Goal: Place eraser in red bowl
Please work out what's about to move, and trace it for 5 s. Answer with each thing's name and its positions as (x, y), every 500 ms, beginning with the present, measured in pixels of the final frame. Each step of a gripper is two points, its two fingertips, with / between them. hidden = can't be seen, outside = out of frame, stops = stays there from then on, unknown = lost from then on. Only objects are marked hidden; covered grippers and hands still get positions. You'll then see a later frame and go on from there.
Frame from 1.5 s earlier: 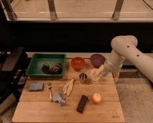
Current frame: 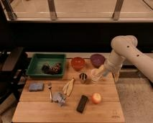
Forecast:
red-yellow apple: (96, 98) (96, 98) (96, 98) (96, 98) (96, 98) (96, 98) (96, 98) (96, 98) (96, 98) (101, 99) (100, 100)
robot's right gripper: (115, 82)/(97, 78) (115, 82)/(97, 78) (109, 83)/(92, 79) (99, 84)/(83, 81) (97, 84)/(80, 82) (95, 85)/(78, 84) (92, 88)/(76, 88) (92, 90)/(76, 90) (92, 94)/(76, 93) (93, 99)/(78, 96) (91, 102)/(76, 99)

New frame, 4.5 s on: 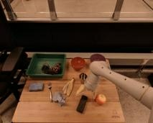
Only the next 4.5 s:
black eraser: (82, 104) (82, 104) (81, 105) (82, 102) (83, 87) (87, 73) (87, 73) (87, 68) (83, 61) (79, 60)
robot's right gripper: (93, 99)/(78, 96) (91, 102)/(76, 99) (85, 105)/(78, 103) (83, 102)/(82, 101) (84, 86)/(83, 86) (89, 72)/(89, 71) (90, 71)/(89, 70) (90, 66)/(89, 66) (86, 61)/(84, 59) (84, 61)/(78, 55)

